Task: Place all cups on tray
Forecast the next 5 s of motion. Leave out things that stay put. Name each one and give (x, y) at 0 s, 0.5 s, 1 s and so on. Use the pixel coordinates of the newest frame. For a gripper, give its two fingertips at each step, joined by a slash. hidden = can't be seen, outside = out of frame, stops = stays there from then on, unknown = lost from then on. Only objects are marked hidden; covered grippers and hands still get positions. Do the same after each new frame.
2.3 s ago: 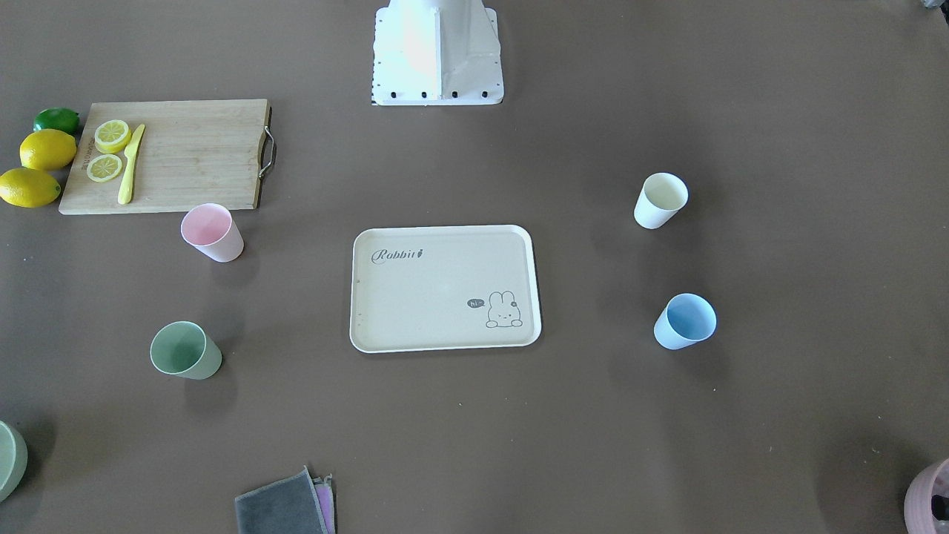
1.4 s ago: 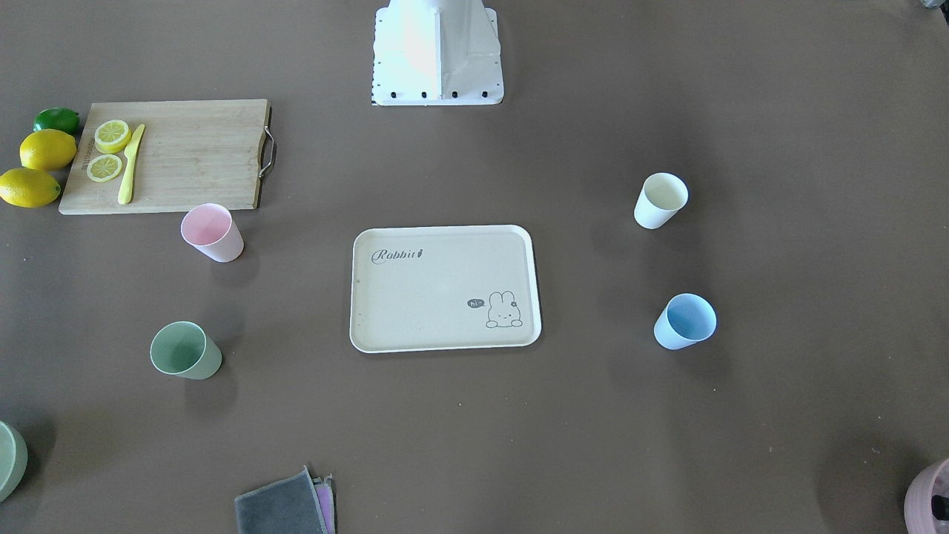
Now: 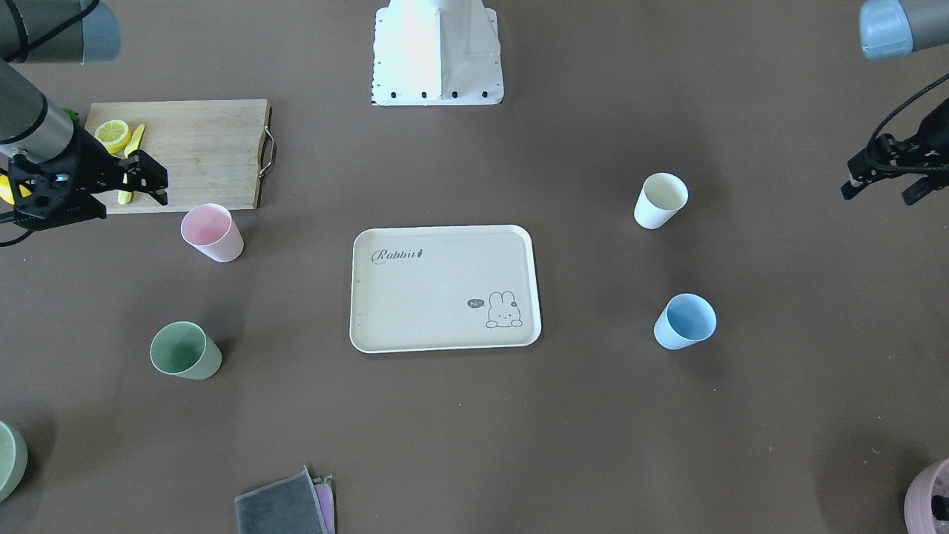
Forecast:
pink cup: (212, 233) (214, 232) (216, 232) (259, 233) (318, 236) (376, 239) (387, 238) stops
cream cup: (660, 200) (660, 200) (660, 200) (660, 200) (660, 200) (660, 200) (656, 200) (613, 207) (569, 217) (543, 229) (518, 242)
robot's left gripper: (902, 201)/(845, 195) (871, 199)/(816, 194) (861, 198)/(807, 196) (807, 191)/(758, 193) (741, 186)/(697, 188) (704, 188)/(666, 188) (685, 196)/(666, 197) (643, 202)/(642, 202) (571, 219)/(570, 219) (527, 240)/(525, 241) (532, 243)/(502, 248)
robot's right gripper: (167, 201)/(111, 214) (212, 222)/(165, 234) (204, 229)/(182, 234) (222, 230)/(221, 230) (308, 230)/(307, 230) (358, 236)/(357, 237) (366, 236)/(365, 236) (379, 237)/(352, 238) (342, 249)/(287, 250) (225, 283)/(165, 286) (173, 332)/(112, 331)

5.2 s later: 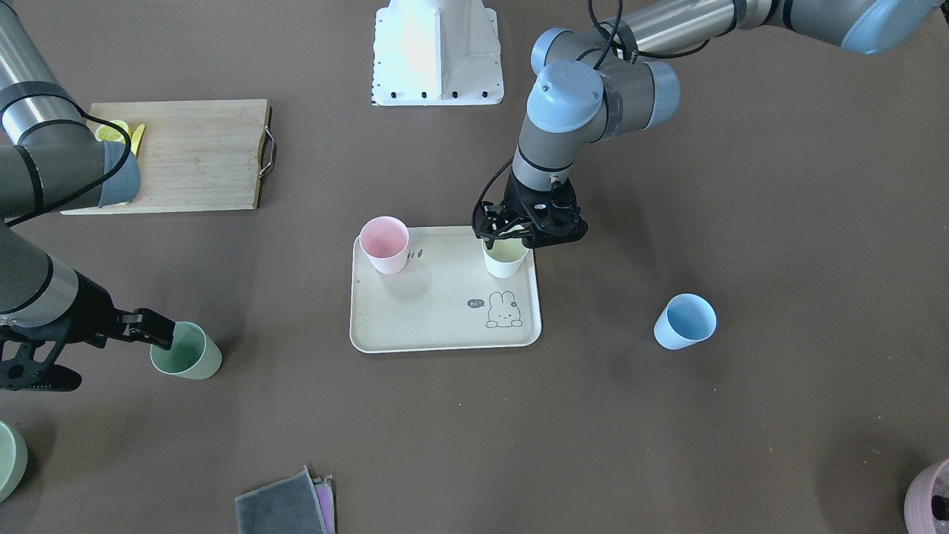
green cup: (185, 350) (191, 347) (198, 344) (300, 316) (376, 295) (395, 289) (408, 284) stops
blue cup: (685, 322) (685, 322) (685, 322) (685, 322) (685, 322) (685, 322) (670, 321) (628, 318) (561, 309) (500, 300) (500, 300)
robot's left gripper: (534, 239)/(490, 246) (552, 246)/(501, 254) (666, 269)/(611, 270) (754, 297)/(697, 298) (764, 309)/(710, 311) (743, 321)/(695, 323) (713, 321)/(691, 321) (659, 316)/(658, 316) (568, 302)/(567, 302) (519, 296)/(515, 296) (561, 288)/(512, 296)
robot's right gripper: (169, 343)/(109, 342) (173, 350)/(127, 350) (179, 343)/(176, 343) (276, 326)/(275, 326) (371, 285)/(369, 285) (387, 279)/(384, 279) (409, 275)/(362, 276) (386, 288)/(330, 287) (333, 303)/(276, 302) (312, 304)/(255, 303) (306, 303)/(247, 303)

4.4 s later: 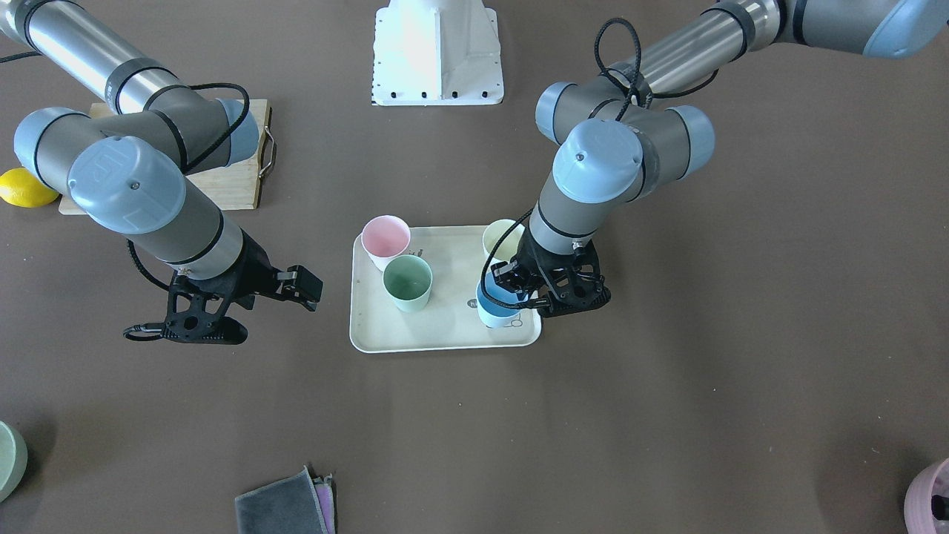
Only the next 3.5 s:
robot's left gripper: (522, 296)/(520, 296) (542, 292)/(502, 298) (680, 263)/(620, 265) (888, 240)/(819, 235) outside/(925, 191) outside/(929, 186) outside/(931, 197) outside/(932, 199)
robot's right gripper: (313, 305)/(255, 304) (312, 301)/(254, 301) (239, 312)/(179, 313) (103, 315)/(39, 322) (9, 299)/outside outside outside outside

